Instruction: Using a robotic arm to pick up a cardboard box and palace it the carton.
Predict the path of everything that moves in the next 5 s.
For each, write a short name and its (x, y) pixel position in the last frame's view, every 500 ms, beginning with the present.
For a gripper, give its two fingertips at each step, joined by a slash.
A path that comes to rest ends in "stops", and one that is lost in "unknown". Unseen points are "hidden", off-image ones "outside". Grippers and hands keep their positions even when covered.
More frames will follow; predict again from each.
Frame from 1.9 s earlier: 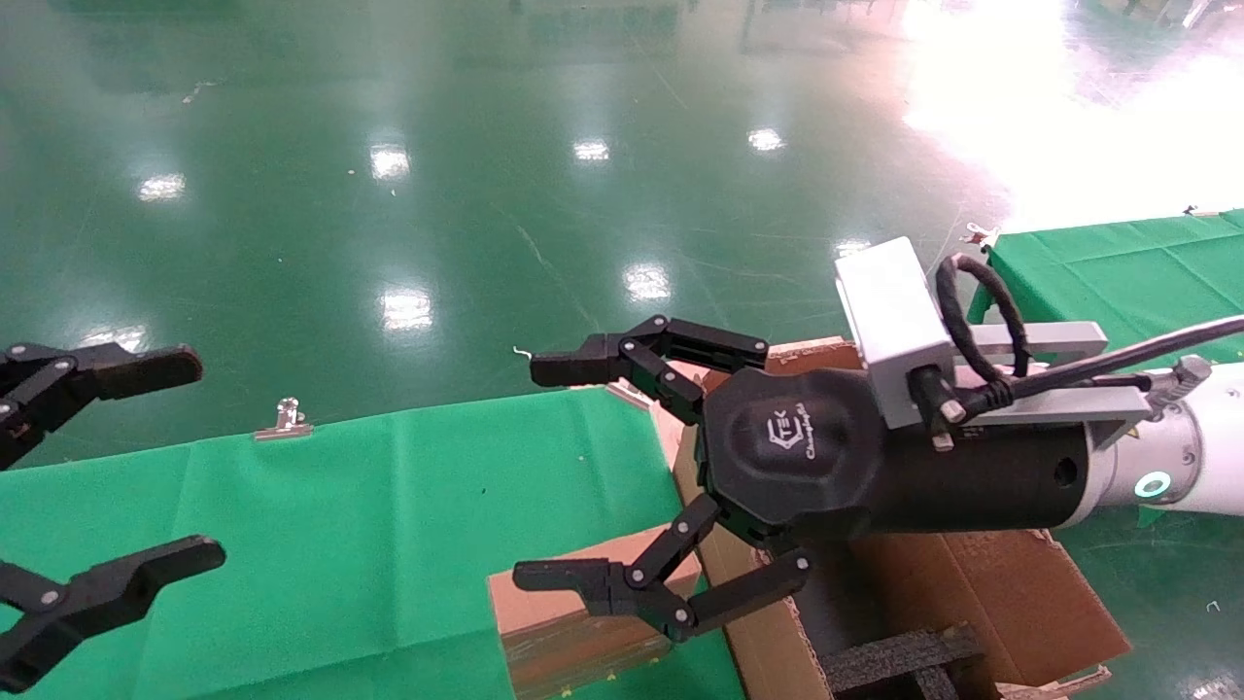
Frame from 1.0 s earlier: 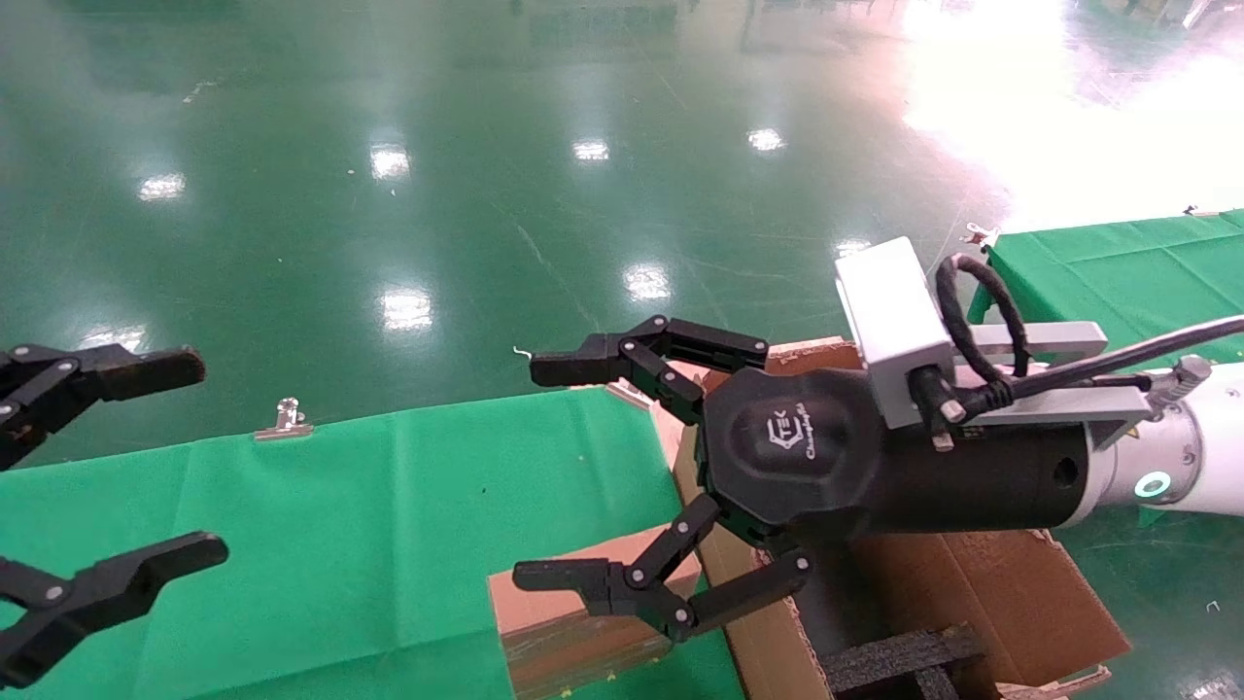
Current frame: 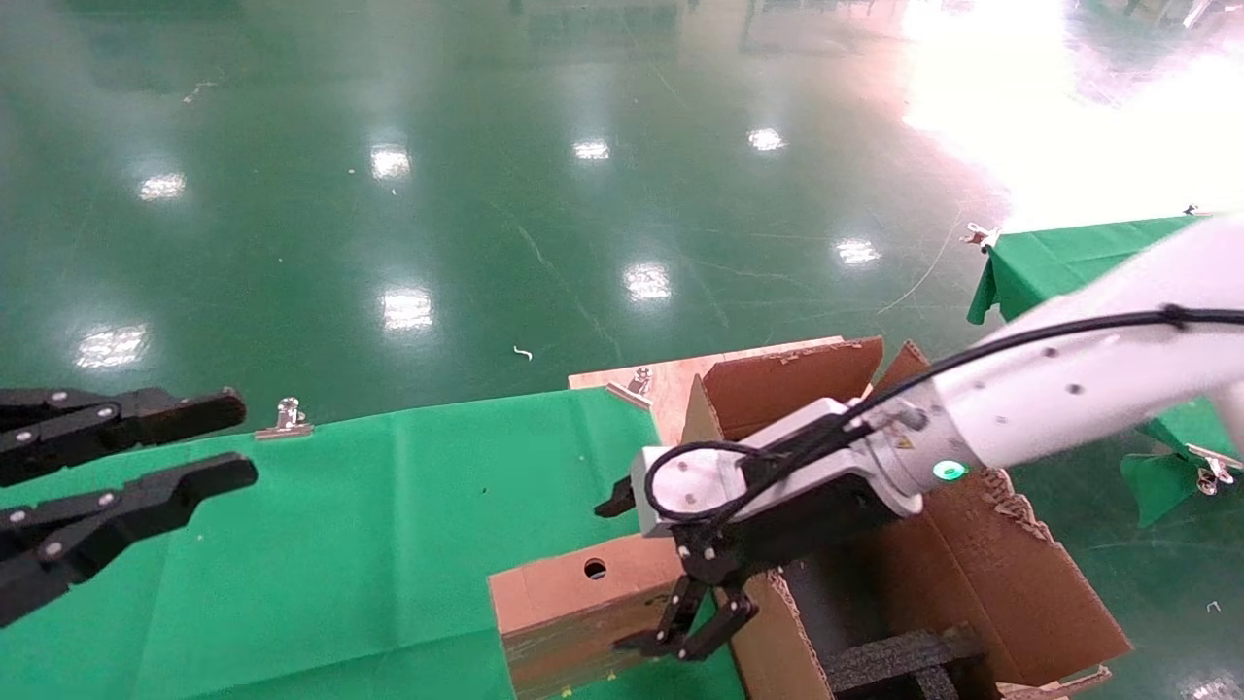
small brown cardboard box: (593, 612) (593, 612) (593, 612) (593, 613) (594, 619) (593, 567) (616, 370) (770, 369) (956, 418) (945, 399) (953, 404)
robot's left gripper: (84, 514)/(75, 439) (89, 483)/(87, 464) (89, 483)/(86, 463) (84, 513)/(75, 439) (60, 561)/(44, 411) (41, 584)/(24, 400) stops
robot's right gripper: (617, 634)/(602, 528) (652, 623)/(624, 531) (663, 623)/(630, 536) (658, 619)/(629, 542) (646, 607)/(629, 560) (624, 526)/(617, 495) (662, 338)/(657, 306) (869, 323)/(869, 294) (1002, 399)/(1006, 370) (1000, 397)/(1010, 374) (1009, 406)/(1029, 397)

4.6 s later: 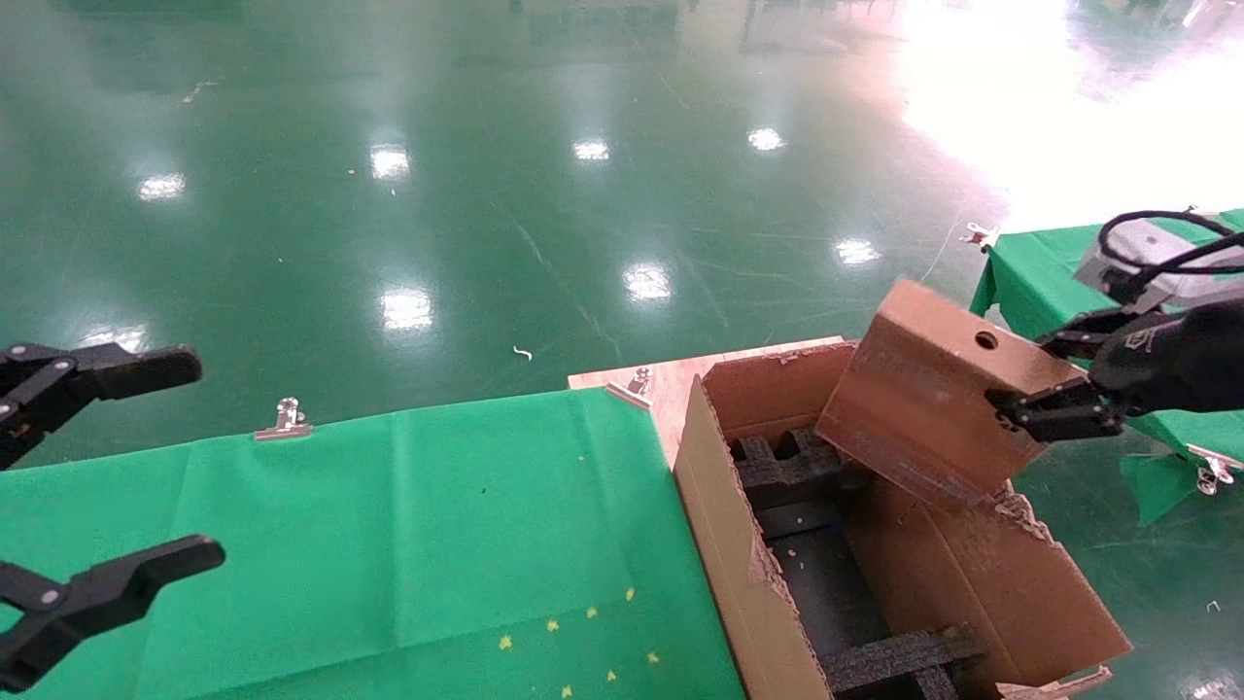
small brown cardboard box: (943, 395) (955, 407) (968, 419) (972, 434) (964, 454) (956, 474) (944, 493) (938, 501) (934, 504) (922, 513) (918, 529)
robot's right gripper: (1002, 396)/(1014, 375) (1008, 410)/(1029, 402) (1012, 413)/(1034, 407) (1001, 422)/(1023, 417) (987, 452)/(1008, 447) (986, 462)/(1007, 456) (972, 471)/(991, 466) (962, 482)/(979, 477) (960, 476)/(977, 471) (941, 488)/(958, 483) (929, 516)/(946, 512)

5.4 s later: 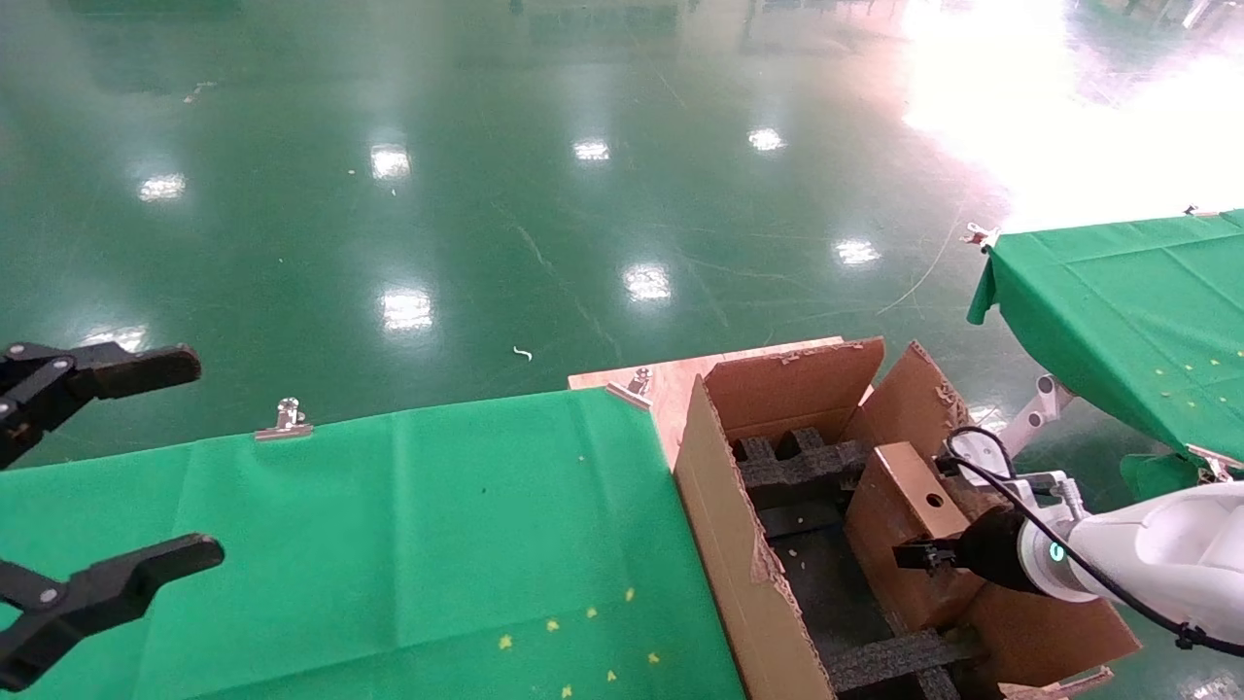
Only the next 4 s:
small brown cardboard box: (915, 541) (912, 556) (910, 556) (881, 558) stops
robot's right gripper: (925, 543)/(941, 539) (920, 568)/(936, 564) (918, 562)/(940, 557) (909, 518)/(952, 509) (825, 358)/(885, 355) (770, 298)/(833, 302) (716, 349)/(776, 339) (634, 412)/(686, 378) (561, 472)/(601, 399)

